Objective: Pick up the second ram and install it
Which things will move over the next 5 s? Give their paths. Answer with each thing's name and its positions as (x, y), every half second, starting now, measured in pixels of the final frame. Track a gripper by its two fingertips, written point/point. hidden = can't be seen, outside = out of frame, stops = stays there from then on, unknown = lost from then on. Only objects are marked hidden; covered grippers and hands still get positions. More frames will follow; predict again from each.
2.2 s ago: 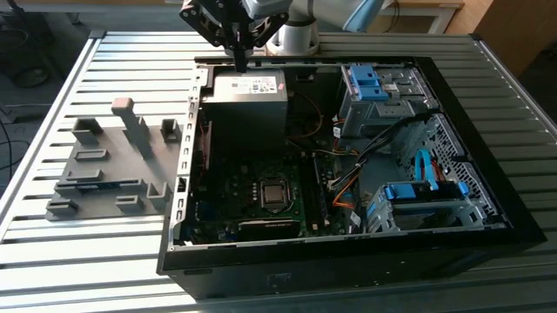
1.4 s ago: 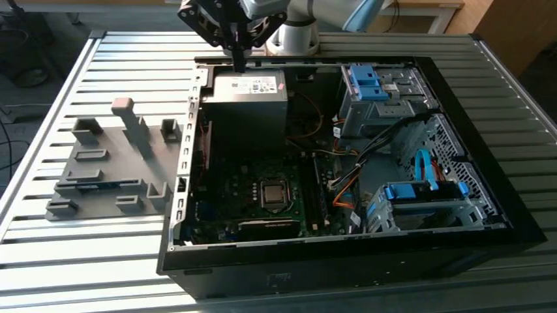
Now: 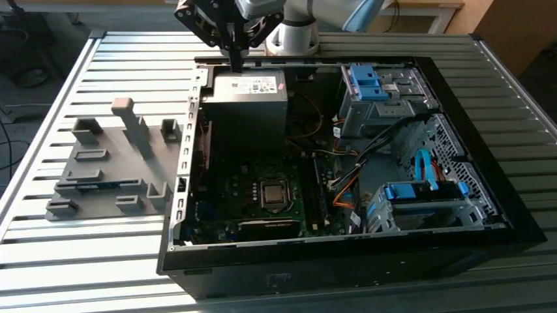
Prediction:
gripper: (238, 71)/(238, 71) (237, 71)/(237, 71) (235, 71)/(235, 71) (234, 71)/(233, 71) (231, 71)/(231, 71) (229, 71)/(229, 71) (227, 71)/(227, 71) (225, 71)/(225, 71) (223, 71)/(223, 71) stops

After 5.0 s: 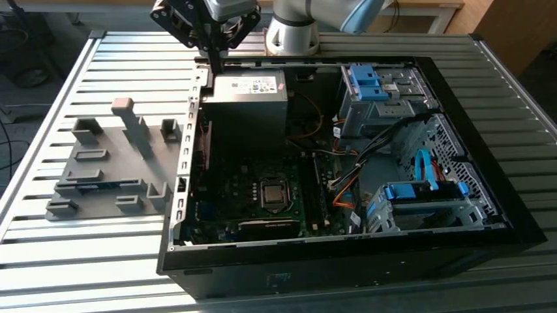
gripper: (220, 72)/(219, 72) (218, 72)/(217, 72) (216, 72)/(216, 72) (215, 72)/(215, 72) (214, 72)/(213, 72) (213, 72)/(212, 72) (211, 72)/(211, 72) (210, 72)/(210, 72) stops

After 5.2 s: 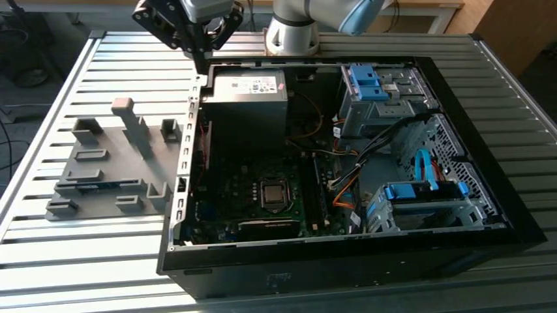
gripper: (205, 73)/(205, 73) (204, 73)/(203, 73) (202, 73)/(202, 73) (201, 73)/(200, 73) (199, 73)/(199, 73) (198, 73)/(198, 73) (197, 73)/(197, 73) (196, 73)/(195, 73) stops

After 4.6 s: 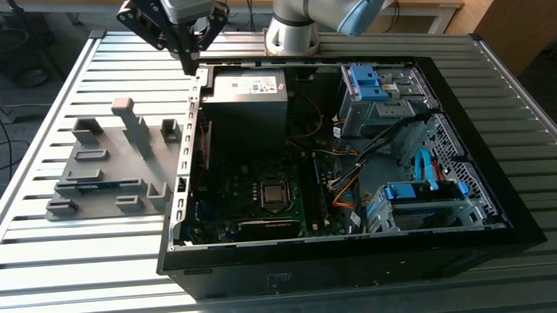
gripper: (193, 73)/(193, 73) (192, 73)/(191, 73) (190, 74)/(190, 74) (188, 74)/(188, 74) (187, 74)/(186, 74) (185, 74)/(184, 74) (182, 74)/(182, 74) (181, 74)/(180, 74) (179, 74)/(179, 74) (177, 74)/(176, 74) (174, 75)/(174, 74)

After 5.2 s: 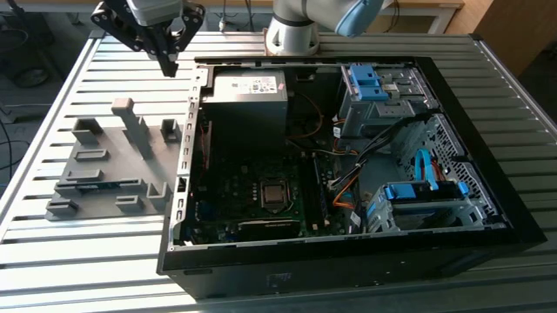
gripper: (173, 75)/(173, 75) (170, 75)/(169, 75) (167, 75)/(167, 75) (165, 75)/(164, 75) (163, 75)/(163, 75) (161, 75)/(161, 75) (159, 76)/(159, 76) (158, 76)/(157, 76) (156, 76)/(155, 76) stops

